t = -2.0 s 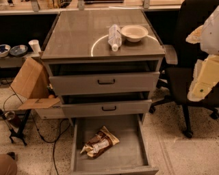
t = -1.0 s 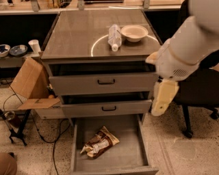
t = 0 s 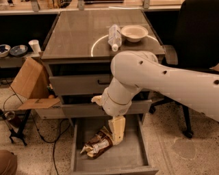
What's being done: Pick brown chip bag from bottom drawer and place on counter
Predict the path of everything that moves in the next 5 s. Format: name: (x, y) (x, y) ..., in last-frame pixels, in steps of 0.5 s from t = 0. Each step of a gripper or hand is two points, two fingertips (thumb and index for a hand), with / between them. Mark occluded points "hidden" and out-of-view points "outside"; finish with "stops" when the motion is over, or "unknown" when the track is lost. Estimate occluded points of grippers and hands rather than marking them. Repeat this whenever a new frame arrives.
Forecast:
robot gripper with yellow fingers: (92, 100)/(117, 143) (89, 101)/(115, 144) (86, 102)/(114, 145) (71, 102)/(102, 136) (54, 106)/(89, 131) (53, 109)/(88, 132) (58, 112)/(92, 133) (75, 121)/(104, 141) (84, 127)/(109, 147) (90, 132)/(111, 152) (91, 135)/(108, 155)

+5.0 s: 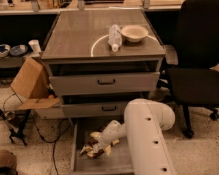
brown chip bag: (100, 143) (100, 143) (100, 143) (100, 142) (102, 139) (108, 142) (109, 143) (113, 143) (113, 121) (105, 89) (91, 52)
robot gripper with yellow fingers: (91, 135)/(108, 155) (91, 138)/(106, 159) (90, 140)/(103, 158) (92, 142)/(101, 153) (97, 140)/(102, 147) (101, 138)/(106, 144) (101, 138)/(107, 145) (103, 138)/(110, 145) (100, 116)/(106, 123) (92, 84)/(98, 91) (79, 45)/(86, 52)
human hand: outside (2, 171)/(17, 166) (2, 169)/(18, 166) (1, 164)/(16, 161) outside outside outside outside outside outside outside

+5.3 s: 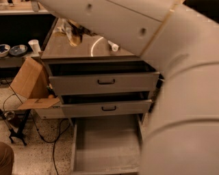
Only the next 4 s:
brown chip bag: (82, 27) (85, 28) (90, 28) (90, 27) (85, 25) (80, 27) (78, 29) (79, 31) (83, 35)
robot gripper with yellow fingers: (71, 19)/(78, 27) (76, 22)/(82, 29) (82, 22)/(88, 30) (83, 20)/(89, 27) (77, 18)/(84, 25) (73, 19)/(81, 25) (72, 20)/(80, 27) (67, 17)/(82, 29) (52, 7)/(88, 35)

